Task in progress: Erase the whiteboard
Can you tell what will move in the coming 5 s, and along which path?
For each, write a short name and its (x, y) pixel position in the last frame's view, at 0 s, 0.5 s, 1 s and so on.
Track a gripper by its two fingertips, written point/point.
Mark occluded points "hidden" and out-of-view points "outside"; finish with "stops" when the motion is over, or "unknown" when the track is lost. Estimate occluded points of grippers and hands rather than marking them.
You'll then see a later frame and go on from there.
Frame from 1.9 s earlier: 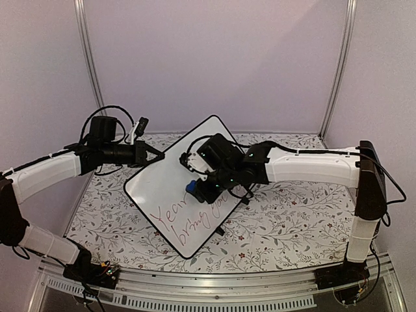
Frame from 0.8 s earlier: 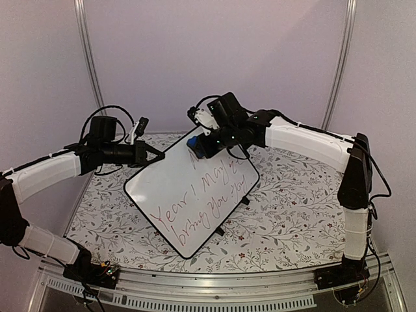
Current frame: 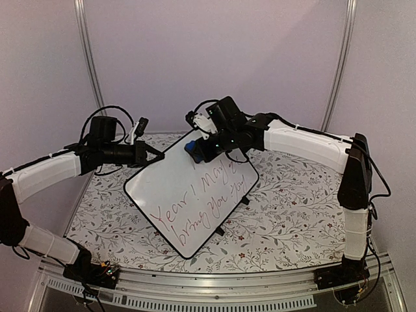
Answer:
blue eraser: (194, 151) (194, 155) (196, 159) (198, 163) (200, 168) (203, 172) (205, 173) (205, 158) (201, 149) (200, 151) (202, 155)
robot's right gripper: (193, 154)/(196, 151) (193, 157)/(197, 154) (195, 161)/(199, 159) (197, 167)/(201, 164) (199, 170)/(202, 167) (202, 174)/(205, 172) (204, 177)/(207, 174) (206, 155)/(210, 153) (200, 146)/(204, 144) (199, 152)/(203, 150) (201, 157)/(204, 155)

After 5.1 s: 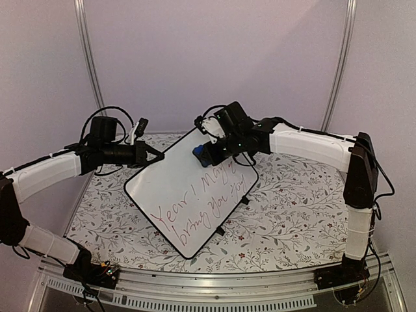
blue eraser: (202, 156) (204, 160) (207, 164) (210, 168) (212, 165) (208, 142) (207, 145) (206, 148) (207, 152) (210, 159) (213, 163)
robot's right gripper: (201, 157)/(204, 155) (203, 162)/(207, 160) (206, 167)/(210, 164) (209, 169)/(212, 167) (213, 171)/(216, 169) (207, 138)/(211, 135) (206, 145)/(209, 143) (205, 149)/(209, 147) (206, 154)/(209, 152) (209, 160)/(212, 158) (212, 165)/(215, 163)

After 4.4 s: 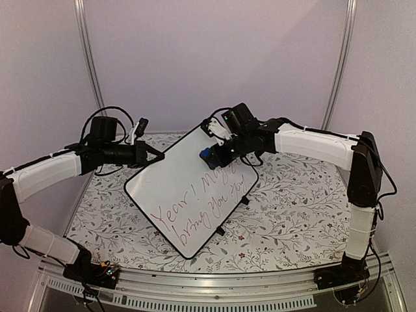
blue eraser: (209, 158) (212, 163) (214, 164) (211, 149) (209, 139) (211, 151) (214, 157) (217, 162) (218, 157) (216, 133) (216, 142)
robot's right gripper: (208, 160)/(212, 158) (211, 164)/(214, 162) (215, 168)/(218, 165) (213, 144)/(217, 142) (209, 139)/(213, 137) (210, 153)/(214, 151) (213, 159)/(216, 157) (215, 163)/(219, 161) (218, 163)/(222, 161) (216, 134)/(220, 132) (216, 142)/(219, 141)

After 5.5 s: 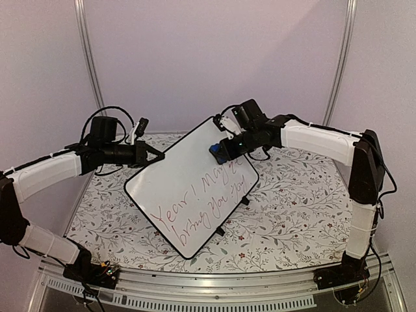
blue eraser: (218, 153) (220, 150) (221, 147) (222, 134) (221, 139) (222, 145) (219, 156) (212, 170) (179, 193) (161, 208) (156, 214)
robot's right gripper: (217, 154)/(221, 153) (221, 161)/(224, 160) (222, 152)/(225, 150) (223, 129)/(227, 128) (219, 138)/(222, 137) (219, 146)/(223, 145) (218, 157)/(221, 156) (210, 172)/(213, 170) (180, 197)/(183, 193) (158, 209)/(160, 204) (156, 214)/(158, 209)

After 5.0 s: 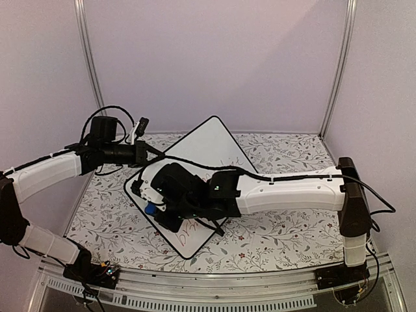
blue eraser: (156, 214) (157, 216) (157, 216) (160, 224) (163, 226) (155, 212) (154, 212) (157, 218) (161, 222) (165, 226) (167, 228)
robot's right gripper: (156, 214)/(158, 209) (157, 216)/(160, 211) (157, 216)/(160, 212) (161, 222)/(164, 218) (165, 224)/(168, 220) (154, 203)/(157, 198) (156, 211)/(159, 206) (159, 214)/(161, 210) (163, 218)/(166, 214) (167, 221)/(169, 216) (169, 223)/(171, 219)

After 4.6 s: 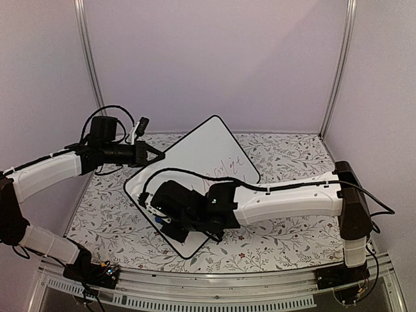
blue eraser: (165, 226) (167, 229) (167, 219) (163, 203) (165, 206) (167, 213) (171, 216) (163, 209) (158, 206) (163, 215) (170, 222)
robot's right gripper: (167, 221)/(169, 217) (169, 224)/(171, 219) (170, 221)/(172, 217) (163, 195)/(166, 191) (164, 207)/(167, 203) (168, 215)/(171, 211) (171, 217)/(174, 212) (163, 200)/(166, 196) (158, 201)/(161, 197) (165, 214)/(168, 209) (171, 220)/(174, 216)

